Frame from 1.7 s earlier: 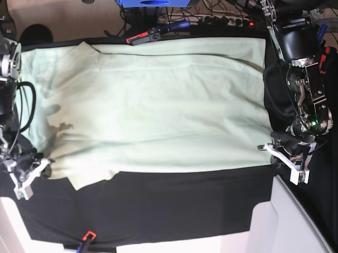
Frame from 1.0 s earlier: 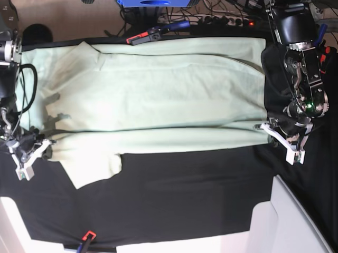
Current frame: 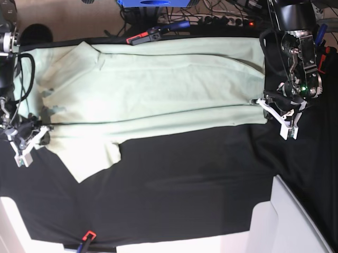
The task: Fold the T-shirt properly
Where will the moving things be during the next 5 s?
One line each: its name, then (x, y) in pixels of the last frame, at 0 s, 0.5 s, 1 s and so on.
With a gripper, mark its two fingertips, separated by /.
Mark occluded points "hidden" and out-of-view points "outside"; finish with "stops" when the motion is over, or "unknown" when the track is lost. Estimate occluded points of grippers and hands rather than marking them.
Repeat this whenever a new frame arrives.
robot's left gripper: (267, 112)/(266, 112) (256, 105)/(255, 105) (257, 102)/(255, 102) (257, 98)/(246, 93) (269, 89)/(269, 88) (285, 90)/(284, 90) (291, 83)/(291, 83) stops
robot's right gripper: (48, 140)/(47, 140) (50, 133)/(49, 133) (50, 132)/(49, 132) (50, 132)/(49, 132) (44, 132)/(33, 130) (53, 173)/(36, 173) (70, 163)/(52, 162) (72, 156)/(54, 155) (78, 157)/(60, 156) (70, 156)/(69, 156) (71, 152)/(70, 152)

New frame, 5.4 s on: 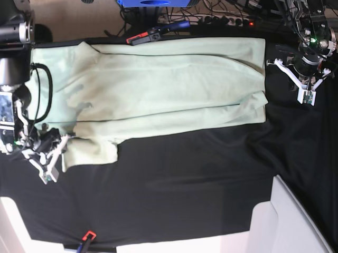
robot's left gripper: (291, 85)/(291, 85) (291, 86)/(291, 86) (292, 86)/(292, 86) (292, 86)/(291, 86) (294, 88)/(294, 88) (286, 82)/(286, 82) (279, 101)/(264, 99) (278, 114)/(262, 109) (273, 106)/(258, 101) (275, 103)/(260, 98) (269, 105)/(255, 100)
robot's right gripper: (65, 146)/(65, 146) (59, 125)/(58, 125) (51, 103)/(50, 103) (46, 96)/(46, 96) (53, 94)/(39, 98) (86, 92)/(69, 100) (90, 88)/(73, 98) (90, 85)/(73, 94) stops

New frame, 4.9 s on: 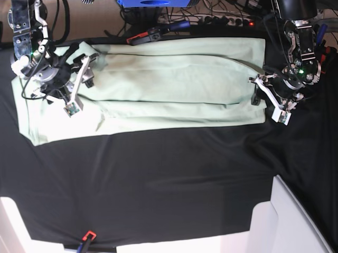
robot's left gripper: (269, 105)/(254, 100) (262, 102)/(262, 102) (280, 110)/(263, 106) (267, 109)/(250, 104) (256, 106)/(255, 106) (257, 93)/(256, 93) (257, 92)/(256, 91) (260, 90)/(260, 90) (279, 116)/(253, 99) (256, 78)/(251, 74) (249, 50)/(249, 50)
robot's right gripper: (90, 83)/(74, 92) (90, 83)/(74, 92) (91, 83)/(74, 92) (91, 83)/(74, 92) (91, 83)/(74, 92) (91, 83)/(74, 92) (91, 83)/(74, 92) (97, 87)/(80, 96) (95, 94)/(78, 102) (86, 84)/(70, 91) (86, 82)/(72, 87)

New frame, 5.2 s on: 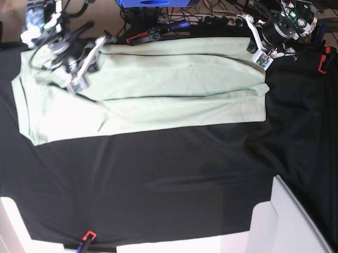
robot's left gripper: (249, 46)/(249, 45) (244, 47)/(243, 47) (245, 55)/(245, 55) (245, 55)/(245, 55) (245, 56)/(244, 55) (244, 58)/(244, 58) (282, 72)/(281, 72) (289, 71)/(288, 71) (283, 45)/(283, 45) (288, 44)/(288, 44) (288, 44)/(288, 44)
robot's right gripper: (99, 67)/(97, 68) (165, 34)/(164, 35) (166, 41)/(165, 42) (161, 44)/(160, 45) (159, 51)/(158, 52) (159, 52)/(158, 53) (158, 64)/(157, 65) (156, 69)/(155, 70) (184, 71)/(180, 76) (194, 50)/(183, 70) (190, 46)/(179, 65)

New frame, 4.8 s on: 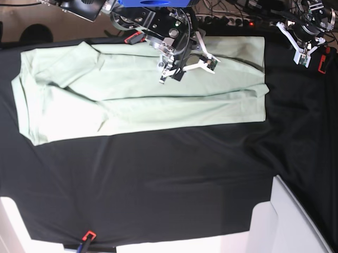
robot's left gripper: (288, 44)/(288, 44) (288, 44)/(288, 44) (288, 44)/(288, 44) (288, 44)/(287, 44) (288, 48)/(287, 48) (288, 48)/(287, 48) (287, 48)/(286, 48) (287, 48)/(287, 48) (287, 48)/(286, 48) (287, 48)/(286, 48) (287, 51)/(287, 51)
robot's right gripper: (191, 46)/(180, 65) (189, 48)/(178, 68) (183, 62)/(171, 81) (182, 55)/(171, 74) (190, 66)/(177, 85) (180, 81)/(166, 99) (189, 88)/(175, 106) (185, 106)/(185, 107) (173, 110)/(173, 111) (179, 90)/(178, 90) (186, 99)/(185, 99)

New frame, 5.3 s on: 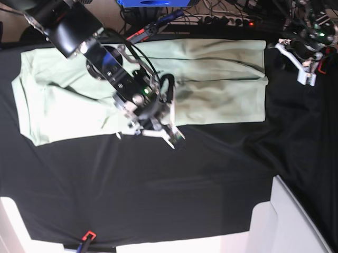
pale green T-shirt: (137, 87) (137, 87) (137, 87) (137, 87) (137, 87) (137, 87) (136, 87) (143, 88) (154, 89) (165, 91) (165, 92)
robot's left gripper: (288, 65)/(277, 63) (296, 83)/(272, 84) (288, 72)/(266, 75) (298, 93)/(274, 92) (279, 78)/(256, 78) (255, 86)/(233, 85) (242, 78)/(234, 77) (242, 76)/(241, 76) (269, 95)/(268, 95) (292, 101)/(291, 101) (265, 101)/(264, 100)
robot's right gripper: (155, 116)/(155, 116) (146, 92)/(145, 92) (145, 90)/(144, 90) (142, 86)/(142, 86) (147, 85)/(147, 85) (153, 88)/(152, 88) (152, 87)/(152, 87) (152, 87)/(152, 87) (153, 87)/(153, 88) (144, 109)/(144, 109) (144, 109)/(144, 109)

